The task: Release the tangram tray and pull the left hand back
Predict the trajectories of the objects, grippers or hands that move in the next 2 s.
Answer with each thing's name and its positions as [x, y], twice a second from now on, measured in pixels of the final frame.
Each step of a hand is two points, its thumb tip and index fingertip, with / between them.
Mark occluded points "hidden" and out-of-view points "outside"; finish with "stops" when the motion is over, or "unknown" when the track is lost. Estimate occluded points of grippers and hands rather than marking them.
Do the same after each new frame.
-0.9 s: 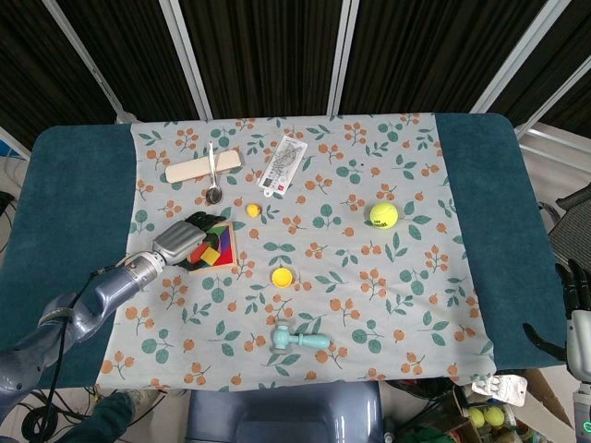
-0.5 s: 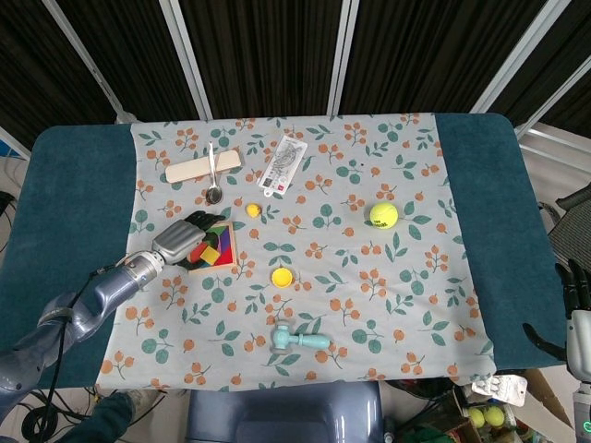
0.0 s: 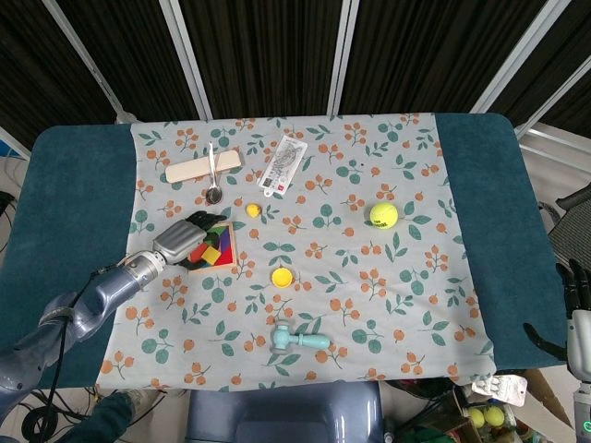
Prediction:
left robot hand: [205, 263]/[217, 246] [205, 263]/[217, 246] [205, 260]/[219, 241] [197, 253]/[217, 218] [170, 262]/[183, 208]

